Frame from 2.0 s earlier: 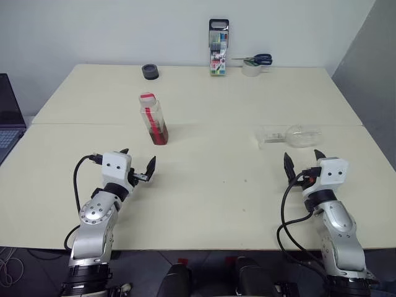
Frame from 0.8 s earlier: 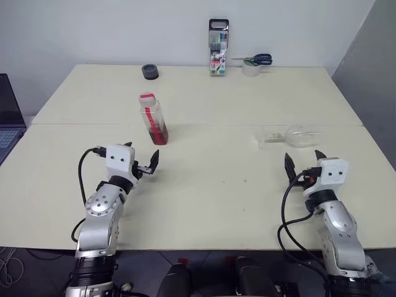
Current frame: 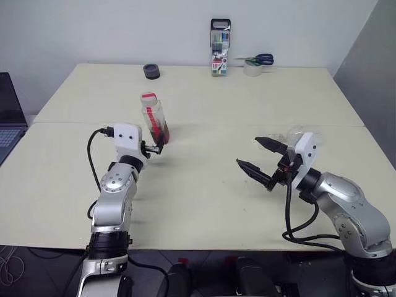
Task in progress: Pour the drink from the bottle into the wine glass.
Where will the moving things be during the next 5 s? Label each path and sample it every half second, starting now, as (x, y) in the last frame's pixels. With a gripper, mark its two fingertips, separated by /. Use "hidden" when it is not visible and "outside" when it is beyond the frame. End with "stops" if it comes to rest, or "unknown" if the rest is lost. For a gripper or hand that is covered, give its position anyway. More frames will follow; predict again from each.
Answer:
clear drink bottle with red stripe: (155, 122) (155, 122) (155, 122) (169, 126) (187, 131) (205, 136) (217, 143) (226, 150) (226, 151) (224, 152) (223, 156)
white bottle cap with red stripe: (148, 99) (148, 99) (148, 99) (163, 103) (182, 107) (200, 112) (215, 120) (226, 128) (226, 129) (225, 131) (226, 136)
left gripper: (136, 128)/(163, 132) (140, 121)/(167, 125) (142, 107)/(170, 110) (160, 110)/(183, 115) (184, 116)/(201, 122) (207, 121)/(218, 129) (221, 129)/(229, 141) (233, 137)/(237, 153) (233, 137)/(237, 154) (232, 137)/(236, 155) (233, 141)/(237, 158)
right gripper: (236, 159)/(254, 138) (228, 160)/(245, 134) (226, 153)/(243, 127) (229, 150)/(248, 125) (235, 148)/(254, 124) (240, 145)/(260, 123) (230, 141)/(252, 119) (214, 137)/(238, 115) (213, 135)/(230, 117) (213, 134)/(223, 121) (222, 140)/(231, 114)

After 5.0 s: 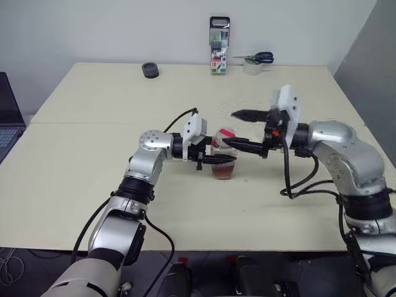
clear drink bottle with red stripe: (223, 156) (226, 153) (228, 151) (228, 154) (225, 151) (225, 148) (225, 147) (220, 148) stops
white bottle cap with red stripe: (226, 136) (228, 134) (230, 131) (230, 135) (228, 132) (227, 130) (228, 129) (220, 131) stops
left gripper: (233, 141)/(237, 158) (234, 141)/(238, 157) (234, 138)/(239, 153) (235, 141)/(239, 158) (233, 138)/(238, 154) (232, 135)/(238, 150) (232, 134)/(238, 148) (225, 135)/(231, 150) stops
right gripper: (222, 140)/(231, 114) (208, 133)/(233, 113) (212, 123)/(227, 114) (213, 134)/(225, 118) (218, 137)/(234, 109) (213, 136)/(239, 120) (216, 127)/(239, 118) (207, 132)/(220, 121) (216, 152)/(224, 121) (209, 132)/(228, 110) (218, 139)/(237, 116)

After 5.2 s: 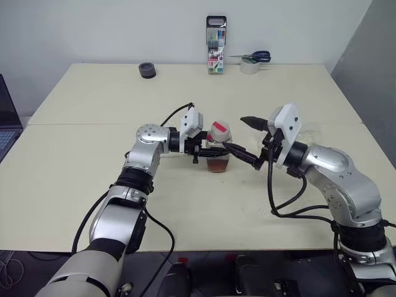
clear drink bottle with red stripe: (218, 148) (218, 149) (219, 149) (219, 149) (219, 149) (220, 149) (220, 149) (220, 149) (216, 147) (207, 142) (197, 137)
white bottle cap with red stripe: (220, 129) (220, 129) (220, 129) (220, 129) (220, 129) (221, 129) (221, 129) (221, 129) (233, 137) (263, 155) (293, 174)
left gripper: (226, 136)/(231, 152) (226, 136)/(231, 152) (226, 136)/(231, 152) (226, 136)/(231, 152) (226, 136)/(231, 152) (227, 136)/(232, 152) (227, 136)/(233, 152) (228, 136)/(233, 152) (224, 134)/(229, 150) (213, 130)/(220, 143) (203, 125)/(210, 136)
right gripper: (222, 142)/(240, 118) (209, 136)/(228, 112) (212, 135)/(231, 112) (214, 136)/(233, 115) (211, 141)/(230, 118) (212, 141)/(228, 118) (211, 138)/(225, 119) (211, 135)/(222, 120) (223, 140)/(233, 128) (253, 156)/(265, 149) (283, 173)/(297, 170)

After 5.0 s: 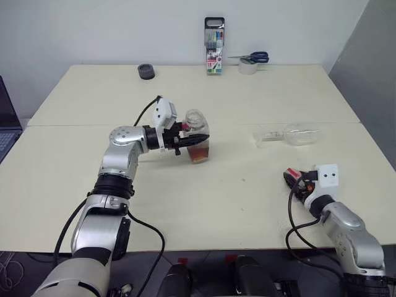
clear drink bottle with red stripe: (197, 137) (158, 126) (120, 123) (106, 125) (103, 126) stops
clear wine glass: (290, 137) (290, 137) (290, 137) (290, 137) (290, 137) (290, 137) (290, 137) (290, 137) (290, 137) (287, 136) (283, 132)
left gripper: (203, 125)/(210, 136) (158, 115)/(169, 121) (114, 111)/(131, 114) (97, 113)/(117, 116) (95, 120)/(120, 124) (96, 135)/(124, 139) (122, 153)/(147, 160) (171, 158)/(187, 175) (193, 151)/(201, 176) stops
right gripper: (283, 173)/(297, 170) (261, 165)/(277, 152) (222, 157)/(237, 135) (191, 156)/(205, 132) (187, 159)/(201, 135) (191, 166)/(204, 141) (212, 168)/(228, 151) (244, 149)/(266, 145) (263, 127)/(289, 126) (268, 122)/(290, 128) (271, 122)/(287, 127)

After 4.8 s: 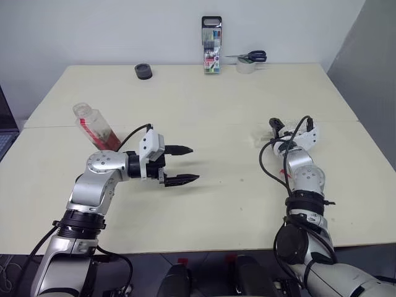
clear wine glass: (284, 134) (280, 129) (263, 127) (236, 126) (193, 126) (192, 127) (192, 126) (196, 126) stops
left gripper: (194, 150)/(200, 176) (194, 150)/(200, 176) (184, 160)/(192, 184) (163, 157)/(176, 178) (134, 144)/(155, 161) (131, 137)/(153, 156) (127, 130)/(150, 149) (127, 123)/(151, 143) (128, 116)/(153, 136) (129, 132)/(155, 148) (108, 159)/(136, 164)
right gripper: (272, 119)/(290, 131) (269, 126)/(282, 122) (253, 133)/(262, 131) (228, 136)/(236, 134) (190, 137)/(197, 134) (189, 137)/(196, 134) (180, 145)/(200, 131) (185, 148)/(204, 133) (191, 150)/(209, 137) (210, 169)/(225, 151) (211, 181)/(224, 156)

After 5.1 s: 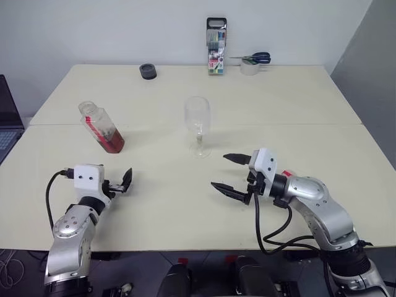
clear drink bottle with red stripe: (102, 127) (102, 127) (102, 127) (102, 127) (102, 127) (103, 126) (118, 117) (160, 87) (166, 82) (171, 78) (170, 77)
left gripper: (103, 165)/(132, 168) (87, 156)/(116, 158) (83, 144)/(114, 147) (84, 135)/(112, 139) (87, 128)/(115, 133) (91, 126)/(115, 128) (105, 115)/(126, 120) (152, 79)/(168, 95) (155, 70)/(171, 81) (157, 63)/(173, 70) (155, 63)/(171, 69)
right gripper: (210, 183)/(223, 156) (207, 183)/(218, 155) (202, 180)/(213, 150) (198, 181)/(209, 150) (196, 179)/(207, 147) (193, 175)/(205, 143) (197, 165)/(211, 135) (211, 136)/(231, 113) (220, 142)/(237, 117) (225, 146)/(241, 121) (219, 144)/(235, 117)

